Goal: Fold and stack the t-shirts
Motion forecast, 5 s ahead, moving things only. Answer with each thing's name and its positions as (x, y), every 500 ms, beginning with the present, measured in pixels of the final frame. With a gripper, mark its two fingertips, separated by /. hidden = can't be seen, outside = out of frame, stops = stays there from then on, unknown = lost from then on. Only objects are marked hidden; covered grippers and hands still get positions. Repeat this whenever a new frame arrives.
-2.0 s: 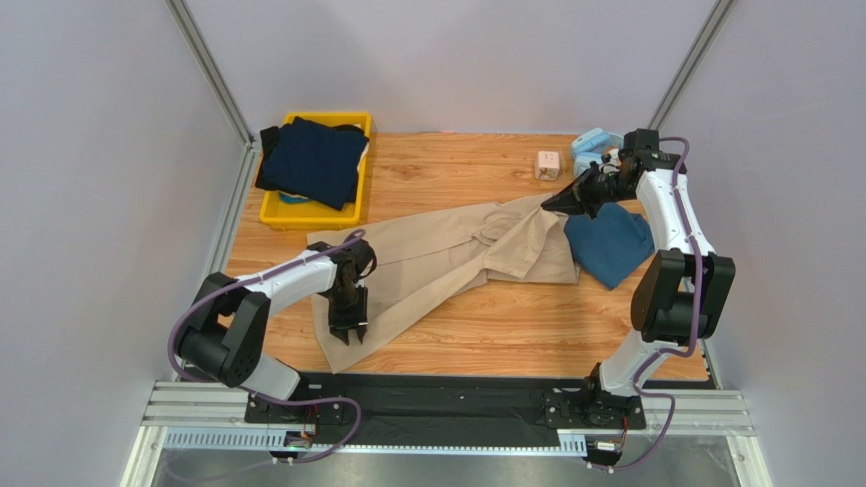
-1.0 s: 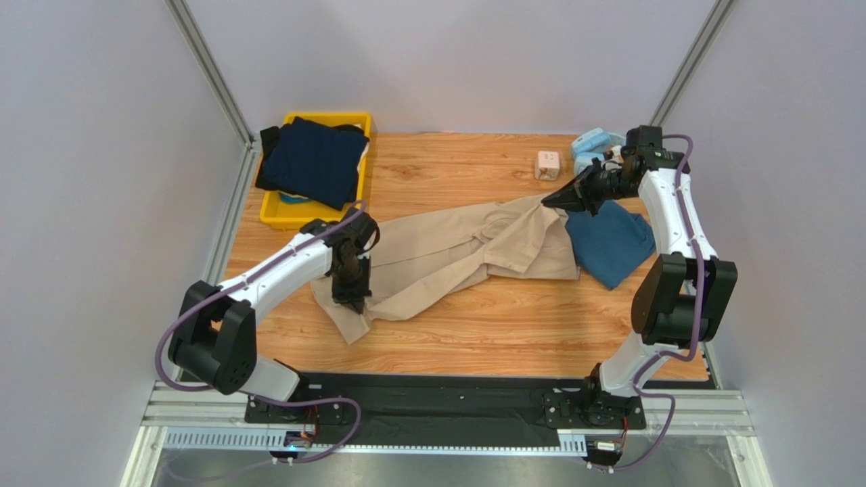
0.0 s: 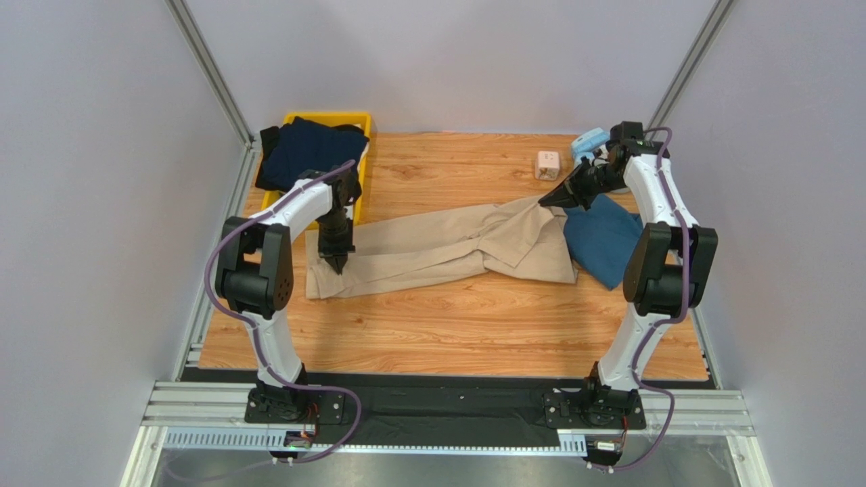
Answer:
robot's left gripper: (340, 272)/(340, 272) (335, 289)/(335, 289) (336, 281)/(336, 281) (333, 274)/(333, 274) (333, 284)/(333, 284) (337, 280)/(337, 280) (335, 280)/(335, 280) (322, 265)/(328, 265) (316, 283)/(329, 281) (323, 289)/(336, 287) (327, 295)/(337, 294)
robot's right gripper: (541, 203)/(541, 203) (547, 214)/(547, 214) (561, 199)/(561, 199) (565, 211)/(565, 211) (567, 208)/(567, 208) (556, 215)/(556, 215) (547, 201)/(547, 201) (542, 193)/(542, 193) (539, 196)/(539, 196) (536, 203)/(536, 203) (534, 203)/(534, 203)

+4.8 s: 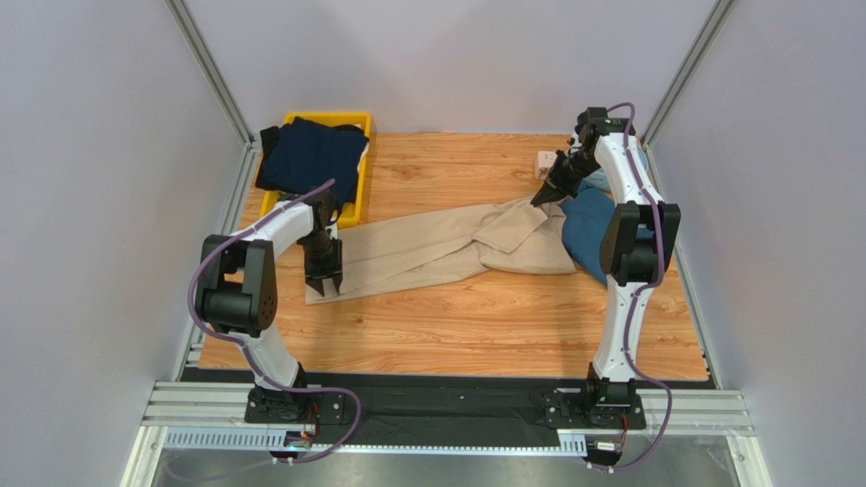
beige t-shirt: (442, 248) (442, 248) (442, 248) (442, 248) (439, 249) (436, 249) (436, 249) (436, 249) (435, 250) (431, 259) (420, 273)
robot's left gripper: (325, 294)/(338, 292) (331, 292)/(331, 292) (330, 269)/(330, 269) (328, 252)/(328, 252) (316, 254)/(316, 254) (304, 253)/(307, 253) (318, 245)/(322, 245) (377, 271)/(379, 271) (376, 285)/(376, 285) (372, 294)/(372, 294) (351, 319)/(351, 319)
robot's right gripper: (535, 204)/(535, 204) (533, 205)/(533, 205) (532, 207)/(532, 207) (531, 196)/(531, 196) (528, 195)/(528, 195) (528, 187)/(530, 188) (549, 195)/(551, 197) (532, 252)/(534, 252) (546, 258)/(546, 258) (552, 272)/(552, 272) (554, 268)/(554, 268)

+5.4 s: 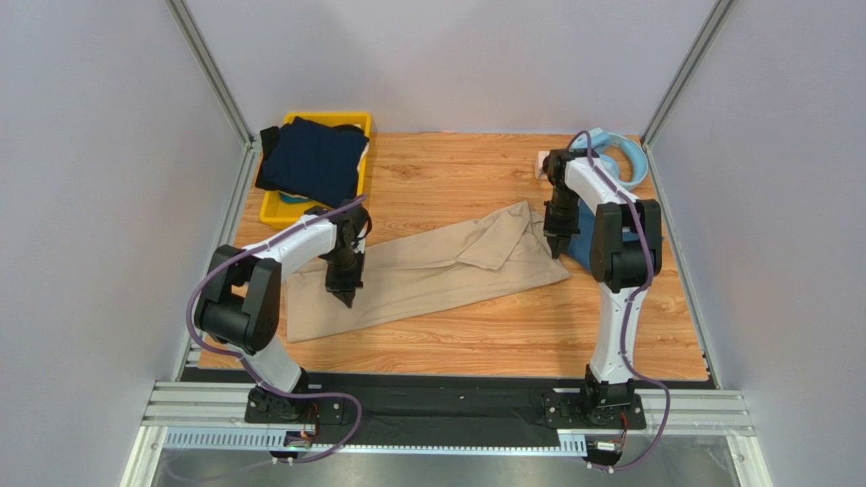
beige t-shirt: (421, 273) (421, 273) (421, 273) (401, 260) (407, 253) (423, 242) (429, 237) (428, 239) (426, 250) (443, 241) (447, 235)
robot's left gripper: (351, 305)/(351, 305) (351, 303)/(355, 303) (353, 311)/(353, 311) (356, 322)/(356, 322) (385, 324)/(385, 324) (442, 280)/(442, 280) (379, 308)/(379, 308) (383, 314)/(383, 314) (391, 334)/(391, 334) (429, 329)/(429, 329) (425, 267)/(436, 269)
robot's right gripper: (557, 257)/(557, 257) (526, 242)/(526, 242) (513, 275)/(513, 275) (493, 239)/(493, 239) (480, 197)/(480, 197) (478, 160)/(485, 164) (475, 227)/(481, 232) (426, 260)/(432, 262) (437, 263)/(437, 263) (464, 235)/(466, 236) (495, 229)/(507, 236)

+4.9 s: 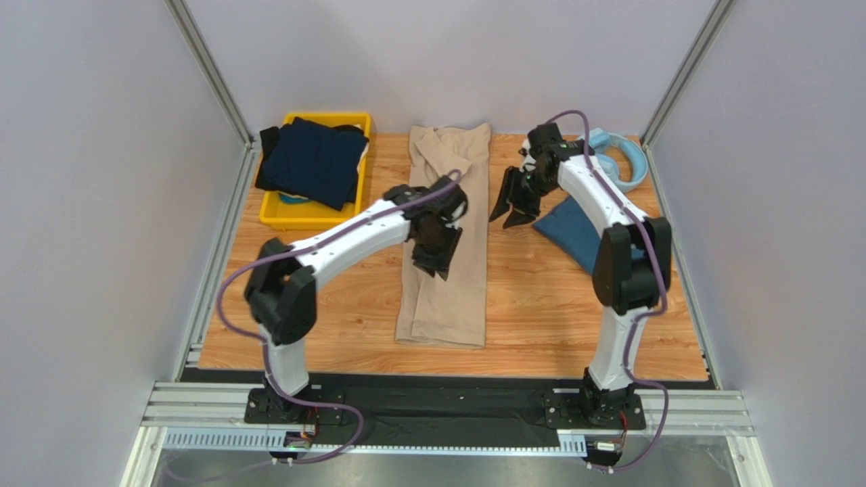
beige t-shirt: (447, 235) (447, 235) (447, 235) (447, 235) (445, 237) (444, 237) (446, 239) (448, 229) (451, 206) (452, 198) (451, 196)
robot's left gripper: (435, 275)/(446, 277) (382, 308)/(395, 308) (392, 324)/(404, 322) (394, 325)/(405, 322) (393, 324)/(403, 322) (396, 330)/(406, 327) (398, 331)/(398, 331) (407, 292)/(407, 292) (422, 221)/(422, 221) stops
robot's right gripper: (491, 221)/(503, 226) (493, 299)/(506, 309) (484, 307)/(496, 318) (467, 314)/(479, 324) (468, 324)/(480, 332) (463, 326)/(475, 335) (468, 336)/(468, 336) (475, 313)/(475, 313) (485, 226)/(485, 226) (483, 222)/(483, 222) (490, 215)/(494, 218)

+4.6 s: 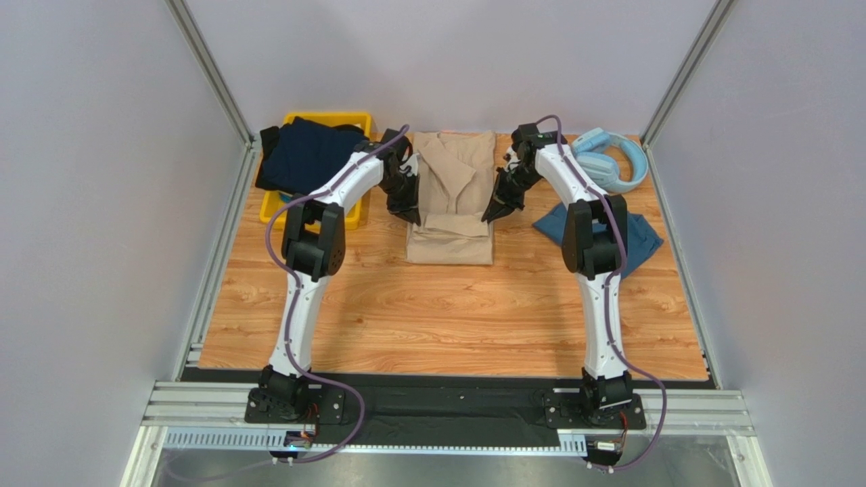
beige t-shirt: (452, 198) (451, 195) (451, 195) (451, 195) (451, 196) (450, 228) (438, 254) (437, 254) (434, 251) (433, 239) (429, 239)
robot's left gripper: (420, 224)/(420, 224) (410, 207)/(415, 206) (425, 220)/(429, 219) (424, 253)/(426, 253) (424, 257)/(424, 257) (419, 298)/(419, 298) (404, 326)/(404, 326) (398, 322)/(398, 322) (392, 317)/(392, 317) (391, 314)/(391, 314) (403, 287)/(406, 287)
robot's right gripper: (486, 221)/(487, 221) (494, 207)/(499, 211) (477, 202)/(483, 206) (471, 258)/(476, 260) (477, 264)/(477, 264) (479, 306)/(479, 306) (474, 300)/(474, 300) (456, 308)/(456, 308) (447, 296)/(447, 296) (444, 272)/(444, 272) (468, 253)/(484, 250)

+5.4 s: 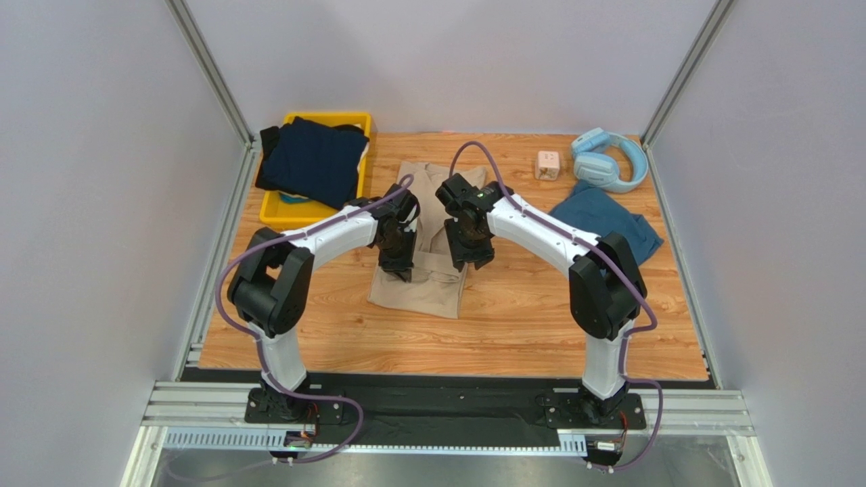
beige t-shirt: (429, 239) (429, 239) (429, 239) (423, 243) (422, 236) (424, 233) (425, 231) (425, 230) (442, 228) (448, 232) (448, 237)
robot's left gripper: (408, 280)/(410, 280) (409, 283)/(411, 283) (411, 283)/(411, 283) (406, 290)/(406, 290) (398, 292)/(398, 292) (395, 292)/(395, 292) (396, 286)/(396, 286) (402, 272)/(402, 272) (408, 259)/(408, 259) (410, 230)/(410, 230) (424, 217)/(424, 217)
robot's right gripper: (461, 270)/(475, 268) (451, 278)/(468, 275) (457, 281)/(457, 281) (459, 251)/(459, 251) (456, 228)/(456, 228) (475, 235)/(480, 235) (475, 236)/(477, 237) (445, 277)/(445, 277) (444, 280)/(444, 280) (437, 285)/(437, 285) (433, 289)/(433, 289)

